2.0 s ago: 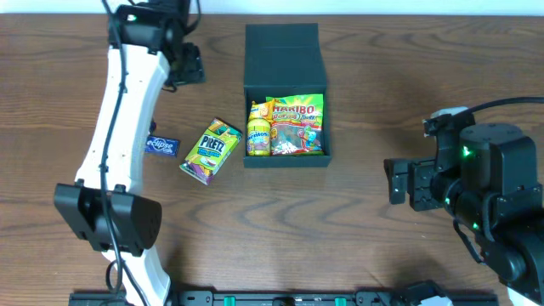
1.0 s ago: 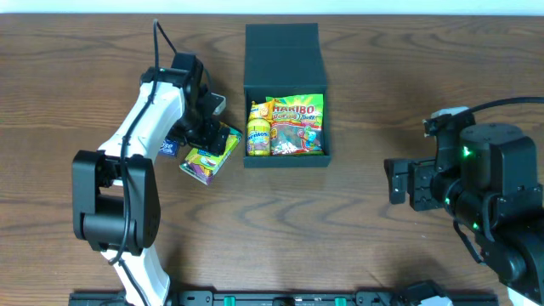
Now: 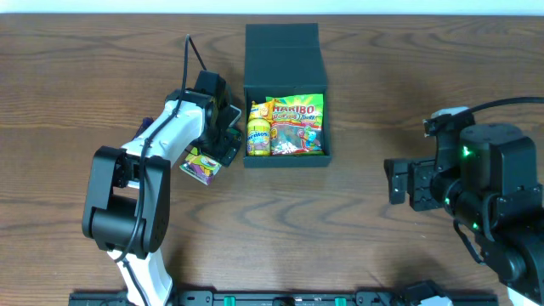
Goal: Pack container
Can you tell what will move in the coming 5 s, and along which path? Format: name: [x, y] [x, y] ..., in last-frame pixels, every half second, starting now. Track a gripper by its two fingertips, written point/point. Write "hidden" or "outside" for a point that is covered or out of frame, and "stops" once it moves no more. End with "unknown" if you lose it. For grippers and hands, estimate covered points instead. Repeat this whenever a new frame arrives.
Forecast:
green Pretz snack box: [211, 151] [211, 151] [212, 152] [211, 130] [228, 103] [284, 104] [301, 115] [305, 124] [307, 129] stops
left gripper: [230, 162]/[197, 144] [228, 166]/[196, 146] [225, 162]/[199, 147] [225, 138]/[197, 126] [241, 113]/[213, 104] [297, 116]/[269, 108] [315, 120]/[286, 117] [320, 115]/[287, 113] [286, 105]/[254, 107] [211, 86]/[180, 99] [192, 115]/[176, 112]

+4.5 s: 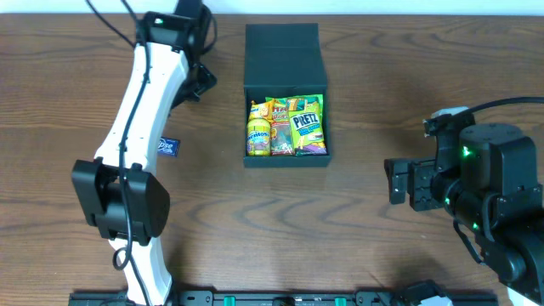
blue Eclipse gum pack: [162, 145] [162, 145] [162, 145] [162, 145] [162, 145] hidden hidden hidden hidden [277, 142] [277, 142]
left gripper: [211, 86]/[180, 99] [192, 115]/[176, 112] [174, 144]/[171, 125] [163, 160]/[168, 135] [172, 151]/[173, 134] [209, 127]/[206, 113] [248, 116]/[239, 108] [276, 127]/[261, 127] [283, 139]/[268, 139] [289, 141]/[268, 143] [263, 131]/[237, 133]

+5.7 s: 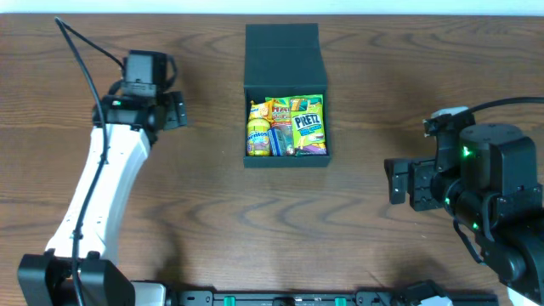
dark blue wrapped snack bar: hidden [133, 144] [133, 144] [133, 144] [137, 137] [194, 126] [252, 116] [286, 112] [286, 118] [286, 125] [286, 126]
left gripper: [183, 122]/[151, 123] [159, 136]/[126, 131] [156, 152]/[126, 139] [143, 147]/[132, 141] [144, 134]/[133, 130] [201, 123]/[190, 121] [257, 111]/[247, 112] [282, 99]/[271, 102] [260, 87]/[247, 91] [237, 75]/[222, 80] [192, 58]/[179, 63]

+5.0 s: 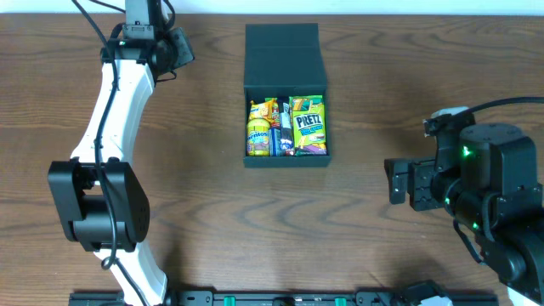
dark green box with hinged lid: [286, 96] [286, 96] [286, 96] [286, 96] [286, 96] [286, 94] [286, 89] [288, 89] [288, 102] [286, 126] [286, 126]
left gripper: [191, 58]/[178, 63] [203, 56]/[193, 60] [222, 60]/[215, 63] [231, 61]/[225, 65] [236, 61]/[232, 65] [243, 59]/[239, 63] [245, 53]/[241, 57] [244, 48]/[240, 51] [244, 46]/[240, 50] [238, 50]/[235, 53] [217, 50]/[215, 54]
right gripper: [385, 162]/[386, 168] [379, 117]/[380, 123] [365, 85]/[365, 90] [348, 73]/[349, 77] [332, 67]/[333, 70] [325, 61]/[326, 64] [328, 52]/[329, 57] [334, 65]/[334, 69] [333, 74]/[334, 77] [328, 66]/[329, 69] [338, 62]/[339, 65]

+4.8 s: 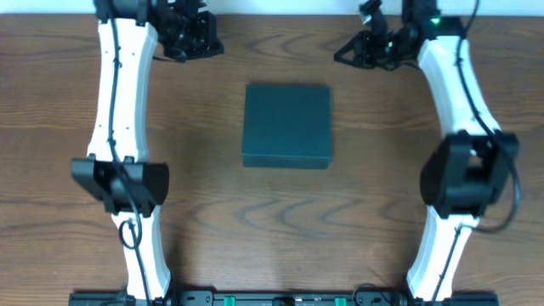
left gripper: [224, 48]/[221, 52] [205, 54]/[202, 59] [187, 144]/[184, 150] [207, 159]/[205, 164] [201, 156]/[198, 162] [185, 172]/[184, 176] [169, 188]/[170, 191] [165, 190]/[167, 194] [165, 184]/[166, 186] stops
right gripper: [334, 56]/[335, 59] [346, 75]/[347, 78] [359, 116]/[360, 119] [356, 119]/[357, 123] stops

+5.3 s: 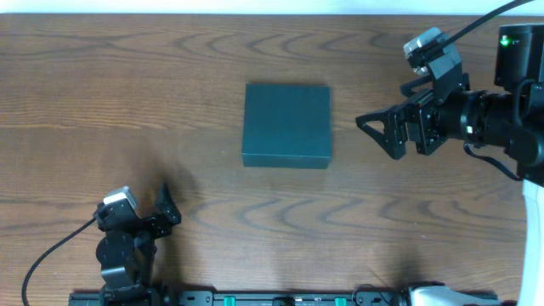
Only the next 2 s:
right gripper: [356, 119]/[357, 123] [363, 162]/[364, 165] [347, 230]/[348, 233] [336, 238]/[338, 240] [335, 237]/[337, 240]

